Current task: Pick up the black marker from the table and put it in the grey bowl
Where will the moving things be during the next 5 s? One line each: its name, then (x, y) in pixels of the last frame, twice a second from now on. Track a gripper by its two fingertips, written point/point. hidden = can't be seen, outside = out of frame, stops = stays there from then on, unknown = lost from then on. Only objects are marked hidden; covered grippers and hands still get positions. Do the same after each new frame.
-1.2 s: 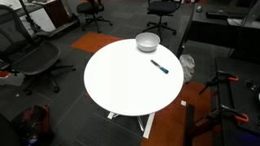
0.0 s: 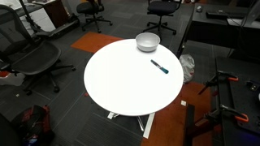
gripper: outside (199, 9)/(198, 21) (187, 28)/(182, 38) (182, 40)/(174, 49) (178, 49)/(169, 57) (172, 54)/(163, 62) (169, 57)/(159, 64) (166, 59)/(156, 65) (165, 61)/(156, 67) (162, 64)/(157, 67) (160, 64)/(158, 65)

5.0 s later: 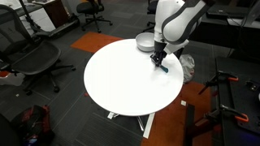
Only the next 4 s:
black marker with teal cap: (159, 65) (158, 56) (158, 41) (155, 36) (152, 34) (149, 32) (148, 38) (147, 43) (146, 46)
gripper: (160, 64)/(158, 65) (158, 56)/(156, 57) (159, 40)/(156, 41) (158, 28)/(155, 29) (155, 26)/(153, 27) (149, 31)/(147, 32) (148, 35)/(145, 37) (151, 31)/(141, 36) (155, 24)/(144, 29)

